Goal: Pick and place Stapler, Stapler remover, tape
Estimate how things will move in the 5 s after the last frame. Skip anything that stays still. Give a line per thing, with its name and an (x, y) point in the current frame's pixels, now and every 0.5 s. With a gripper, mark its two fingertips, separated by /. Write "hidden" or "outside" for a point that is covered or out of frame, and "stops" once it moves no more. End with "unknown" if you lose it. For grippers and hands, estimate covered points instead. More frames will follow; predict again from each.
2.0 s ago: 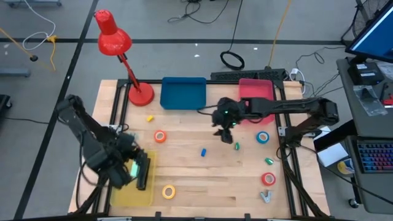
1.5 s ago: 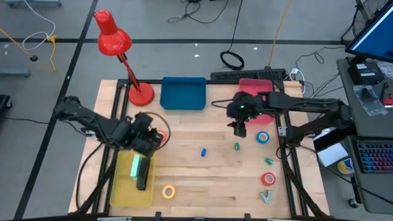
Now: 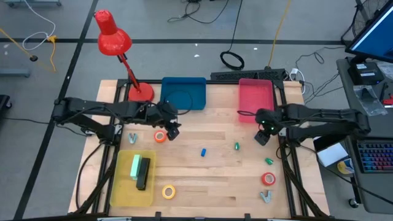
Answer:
small green sharpener: (237, 146) (237, 146) (237, 146) (237, 146) (237, 146) (237, 146) hidden hidden (213, 125) (208, 126) (199, 126)
robot's left gripper: (179, 118)/(183, 125) (180, 119)/(182, 125) (174, 114)/(176, 120) (173, 114)/(175, 120) (173, 115)/(175, 121) (173, 115)/(175, 121) (173, 116)/(175, 122) (173, 116)/(175, 122) (177, 118)/(178, 124) (191, 127)/(191, 132) (198, 127)/(198, 132)
robot's right gripper: (259, 138)/(264, 134) (260, 140)/(266, 136) (258, 138)/(265, 135) (257, 138)/(264, 134) (243, 140)/(250, 138) (233, 142)/(240, 140) (233, 147)/(240, 145) (235, 147)/(240, 145) (221, 136)/(222, 136) (205, 124)/(205, 124) (198, 126)/(198, 125)

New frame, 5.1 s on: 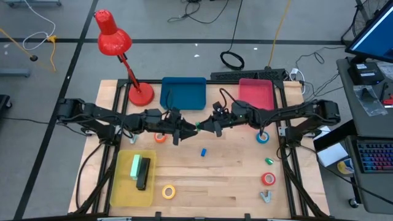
small green sharpener: (198, 126) (197, 127) (197, 128) (197, 129) (197, 128) (194, 128) (193, 127) (193, 128) (192, 135) (177, 150) hidden
robot's left gripper: (199, 127)/(199, 132) (199, 123)/(199, 128) (199, 125)/(199, 129) (198, 129)/(199, 134) (198, 128)/(199, 132) (198, 128)/(199, 133) (198, 129)/(199, 131) (198, 131)/(198, 132) (197, 137)/(197, 139) (182, 156)/(183, 157) (136, 172)/(138, 172)

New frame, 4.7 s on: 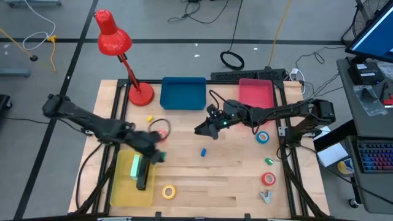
small green sharpener: (163, 157) hidden hidden hidden hidden hidden (127, 177) stops
robot's left gripper: (164, 162)/(165, 163) (125, 177)/(127, 178) (123, 179)/(126, 179) (123, 180)/(125, 181) (121, 181)/(127, 182) (121, 181)/(128, 182) (141, 163)/(146, 164) (148, 128)/(151, 130) (148, 114)/(152, 117) (149, 117)/(156, 122) (148, 117)/(155, 122)
robot's right gripper: (194, 132)/(195, 130) (195, 132)/(195, 130) (195, 132)/(195, 130) (195, 133)/(195, 130) (195, 133)/(195, 130) (195, 134)/(195, 131) (197, 133)/(196, 130) (198, 128)/(198, 125) (198, 122)/(198, 119) (211, 115)/(211, 111) (237, 107)/(239, 103)

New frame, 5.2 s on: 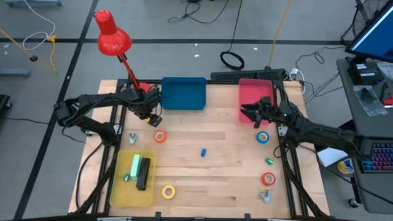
small yellow sharpener: (150, 118) hidden hidden hidden hidden hidden hidden (125, 166) stops
robot's left gripper: (146, 118)/(154, 123) (145, 114)/(152, 119) (146, 118)/(153, 123) (148, 120)/(150, 121) (133, 135)/(135, 136) (126, 160)/(129, 161) (122, 166)/(126, 167) (122, 167)/(129, 168) (152, 146)/(159, 146) (192, 147)/(198, 150) (203, 147)/(210, 150)

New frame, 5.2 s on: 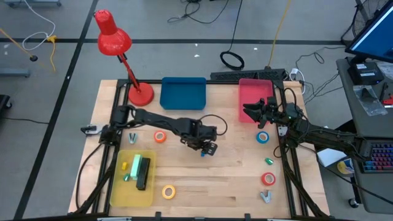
robot's left gripper: (201, 149)/(208, 151) (202, 149)/(209, 152) (202, 152)/(207, 154) (196, 145)/(198, 146) (146, 157)/(149, 157) (121, 165)/(125, 165) (124, 160)/(128, 159) (126, 158)/(130, 157) (122, 159)/(132, 158) (125, 153)/(134, 153) (131, 148)/(139, 147)
robot's right gripper: (243, 109)/(243, 105) (243, 109)/(243, 105) (243, 109)/(243, 105) (243, 109)/(243, 105) (243, 109)/(243, 105) (243, 109)/(243, 105) (243, 109)/(243, 105) (244, 108)/(243, 104) (244, 107)/(243, 105) (243, 115)/(242, 111) (261, 135)/(262, 133)

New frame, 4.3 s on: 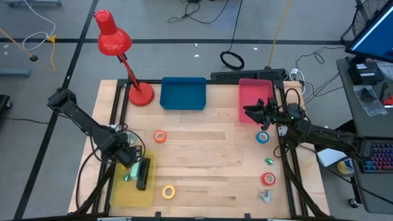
robot's left gripper: (121, 157)/(131, 156) (129, 150)/(137, 150) (131, 149)/(139, 148) (124, 160)/(133, 160) (121, 178)/(131, 177) (116, 186)/(126, 186) (121, 198)/(131, 198) (123, 204)/(133, 204) (123, 206)/(134, 206) (139, 172)/(148, 171) (156, 146)/(164, 149)
robot's right gripper: (244, 111)/(243, 107) (250, 127)/(250, 124) (270, 145)/(271, 144) (269, 143)/(269, 143) (266, 142)/(266, 142) (265, 142)/(265, 142) (264, 142)/(264, 142) (264, 142)/(264, 142) (262, 141)/(262, 141) (269, 143)/(269, 142) (269, 147)/(273, 144)

